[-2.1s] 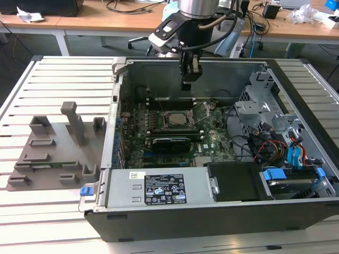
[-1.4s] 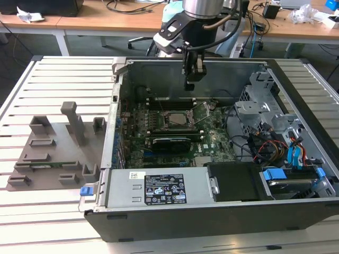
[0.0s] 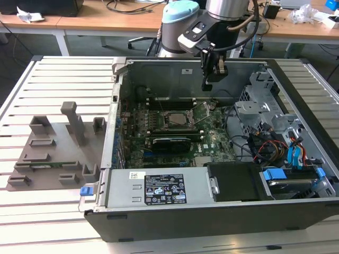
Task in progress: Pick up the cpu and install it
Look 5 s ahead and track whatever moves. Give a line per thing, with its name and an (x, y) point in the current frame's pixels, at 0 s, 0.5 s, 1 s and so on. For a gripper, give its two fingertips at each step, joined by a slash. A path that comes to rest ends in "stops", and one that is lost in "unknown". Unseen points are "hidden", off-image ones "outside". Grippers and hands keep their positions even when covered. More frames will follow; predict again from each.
gripper: (206, 91)/(206, 91) (208, 92)/(208, 92) (210, 93)/(210, 93) (213, 95)/(213, 95) (214, 96)/(214, 96) (215, 98)/(215, 98) (216, 99)/(216, 98) (217, 100)/(217, 100) (218, 101)/(218, 101) (219, 103)/(219, 103) (219, 104)/(219, 104)

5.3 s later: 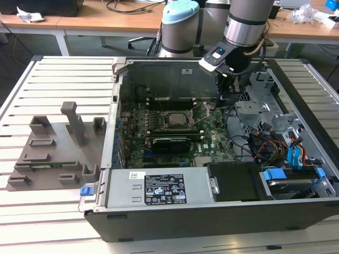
gripper: (220, 105)/(220, 105) (219, 107)/(219, 107) (218, 110)/(218, 110) (215, 110)/(214, 110) (211, 109)/(211, 109) (209, 109)/(209, 109) (206, 110)/(206, 109) (205, 110)/(205, 109) stops

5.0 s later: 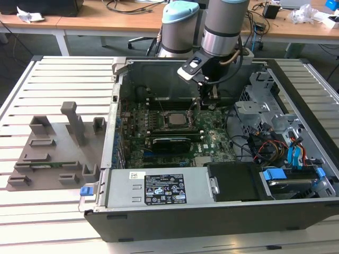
metal CPU socket retention plate: (193, 111) (192, 110) (191, 110) (190, 110) (189, 110) (188, 110) (187, 111) (184, 113) (182, 115) (179, 117) (178, 118)
gripper: (202, 110)/(202, 110) (201, 110)/(201, 110) (199, 110)/(199, 110) (198, 110)/(198, 110) (197, 110)/(197, 110) (196, 110)/(196, 110) (194, 110)/(194, 110) (192, 110)/(192, 110) (190, 111)/(190, 110) (188, 111)/(188, 111) (187, 111)/(187, 111)

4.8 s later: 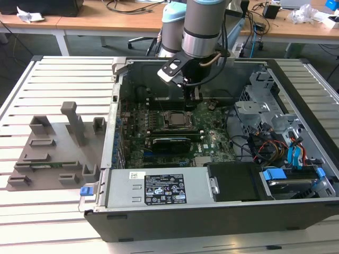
gripper: (187, 111)/(187, 111) (186, 111)/(186, 111) (184, 112)/(184, 112) (182, 113)/(182, 113) (175, 116)/(175, 116) (171, 118)/(171, 118) (169, 119)/(169, 119) (169, 119)/(169, 119) (173, 119)/(173, 119) (175, 118)/(175, 118) (176, 116)/(176, 115)

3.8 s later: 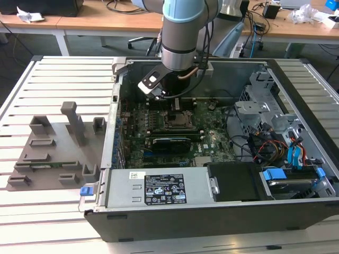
gripper: (172, 119)/(172, 119) (174, 118)/(174, 118) (176, 117)/(176, 116) (177, 114)/(177, 113) (177, 112)/(177, 112) (177, 110)/(177, 109) (178, 106)/(178, 106) (178, 104)/(178, 104) (178, 102)/(178, 102) stops

